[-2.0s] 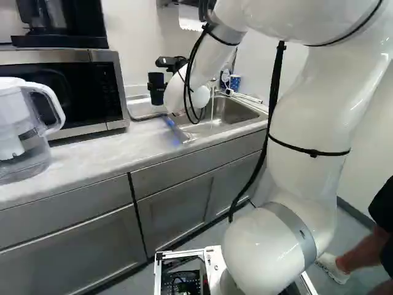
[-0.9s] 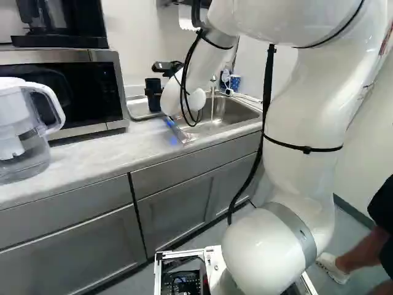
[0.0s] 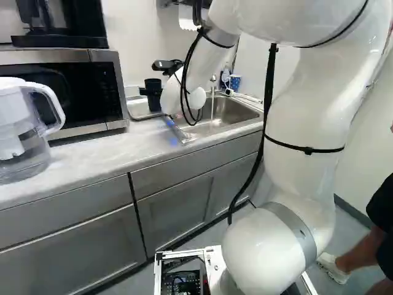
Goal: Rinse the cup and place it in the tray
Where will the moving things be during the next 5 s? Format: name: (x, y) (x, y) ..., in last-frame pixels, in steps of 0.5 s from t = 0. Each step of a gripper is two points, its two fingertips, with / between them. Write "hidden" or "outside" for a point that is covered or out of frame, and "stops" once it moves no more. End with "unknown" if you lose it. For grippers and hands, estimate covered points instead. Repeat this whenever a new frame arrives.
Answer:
black robot gripper: (139, 90)/(161, 88) (139, 83)/(160, 81) (139, 77)/(160, 76) (143, 70)/(164, 71) (151, 66)/(172, 66) (159, 61)/(180, 62) (166, 55)/(187, 57) (171, 50)/(191, 51) (174, 46)/(192, 47) (174, 43)/(193, 44) (172, 46)/(191, 46)

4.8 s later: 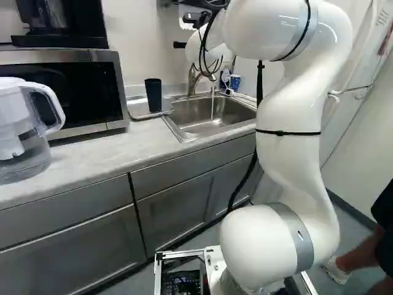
black robot gripper: (173, 44)/(192, 45) (171, 48)/(189, 48) (170, 50)/(188, 51) (169, 52)/(187, 52) (168, 53)/(187, 53) (169, 55)/(187, 55) (170, 55)/(189, 55) (174, 55)/(193, 55) (180, 56)/(200, 57) (187, 58)/(207, 58) (193, 69)/(213, 70)

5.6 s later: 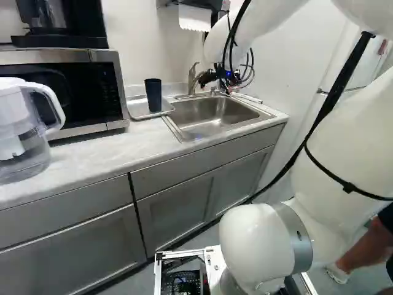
dark blue cup: (154, 95) (154, 95) (155, 95) (159, 94) (170, 90) (181, 87) (188, 85) (195, 83) stops
metal faucet handle: (194, 67) (194, 67) (195, 67) (198, 67) (203, 67) hidden hidden hidden hidden hidden hidden

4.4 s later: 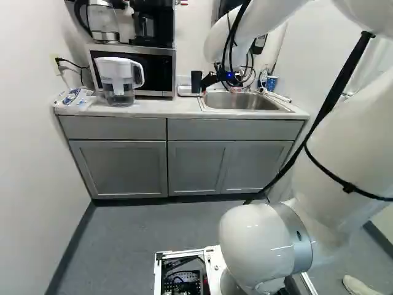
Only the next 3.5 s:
black robot gripper: (201, 85)/(220, 85) (200, 86)/(220, 86) (198, 92)/(219, 92) (196, 100)/(218, 100) (194, 110)/(218, 110) (194, 120)/(219, 120) (196, 129)/(222, 129) (197, 134)/(225, 134)

